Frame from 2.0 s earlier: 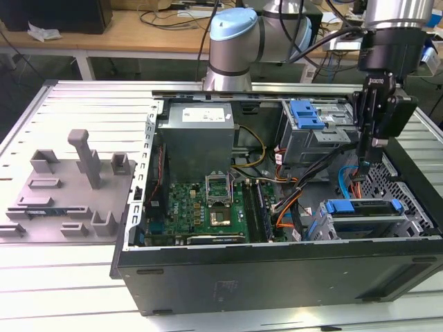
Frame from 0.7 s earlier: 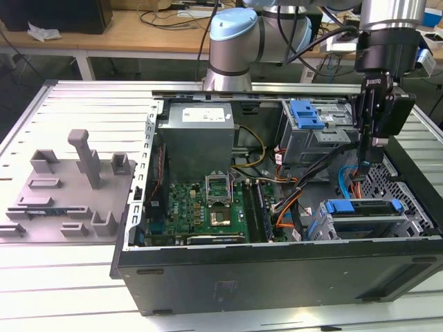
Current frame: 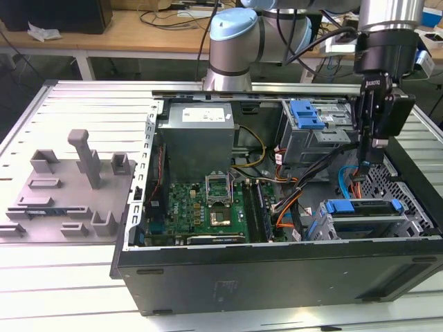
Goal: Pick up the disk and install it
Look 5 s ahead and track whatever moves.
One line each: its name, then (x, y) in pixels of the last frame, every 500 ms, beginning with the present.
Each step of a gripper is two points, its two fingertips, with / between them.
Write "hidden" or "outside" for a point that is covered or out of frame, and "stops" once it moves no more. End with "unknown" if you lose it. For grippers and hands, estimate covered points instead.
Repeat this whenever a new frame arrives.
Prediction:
gripper: (364, 159)/(372, 162) (364, 159)/(371, 162) (363, 158)/(371, 161) (364, 159)/(369, 161) (364, 161)/(368, 162) (365, 161)/(367, 162) (365, 162)/(367, 163) (367, 163)/(370, 164) (369, 164)/(371, 165) (370, 165)/(372, 167) (374, 169)/(377, 171)

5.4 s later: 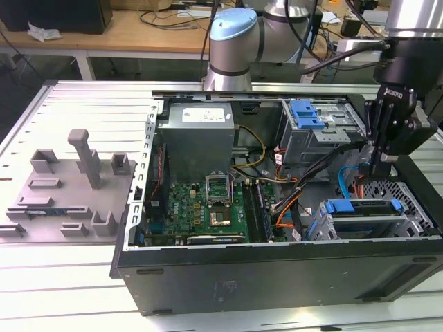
black power connector with red and orange wires: (368, 179) (368, 180) (369, 180) (370, 181) (371, 181) (373, 182) stops
gripper: (375, 172)/(377, 174) (374, 172)/(376, 175) (377, 180)/(380, 182) (374, 178)/(376, 181) (372, 177)/(374, 180) (380, 181)/(382, 184) (378, 179)/(380, 182) stops

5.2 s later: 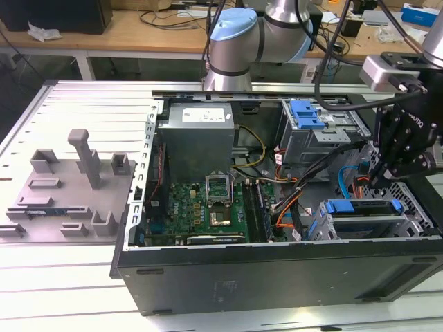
black power connector with red and orange wires: (374, 183) (374, 185) (375, 186) (376, 188) (377, 190) stops
gripper: (376, 180)/(377, 183) (376, 181)/(379, 184) (377, 182)/(379, 185) (378, 184)/(380, 187) (381, 188)/(383, 191) stops

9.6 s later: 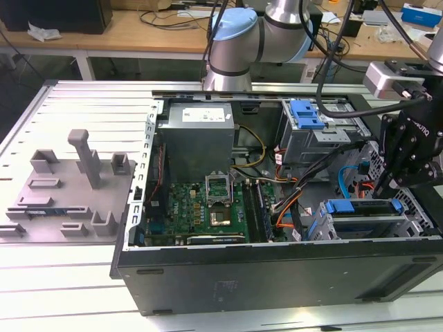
gripper: (381, 190)/(383, 193) (381, 190)/(383, 194) (382, 191)/(384, 194) (382, 192)/(384, 195) (381, 193)/(383, 196) (380, 193)/(382, 197) (380, 194)/(382, 198) (379, 195)/(381, 199) (378, 196)/(380, 200) (377, 198)/(379, 201) (384, 181)/(392, 195)

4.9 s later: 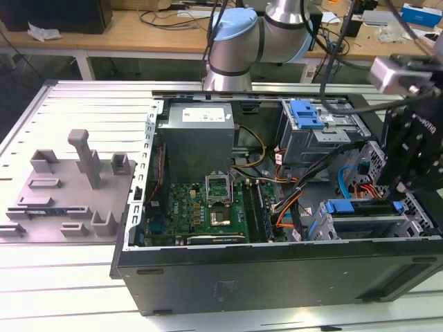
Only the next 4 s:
gripper: (381, 187)/(387, 197) (388, 175)/(397, 189) (388, 175)/(397, 189) (388, 176)/(397, 189) (384, 170)/(393, 182) (379, 163)/(388, 174) (373, 155)/(383, 164) (365, 159)/(375, 168) (359, 163)/(367, 171)

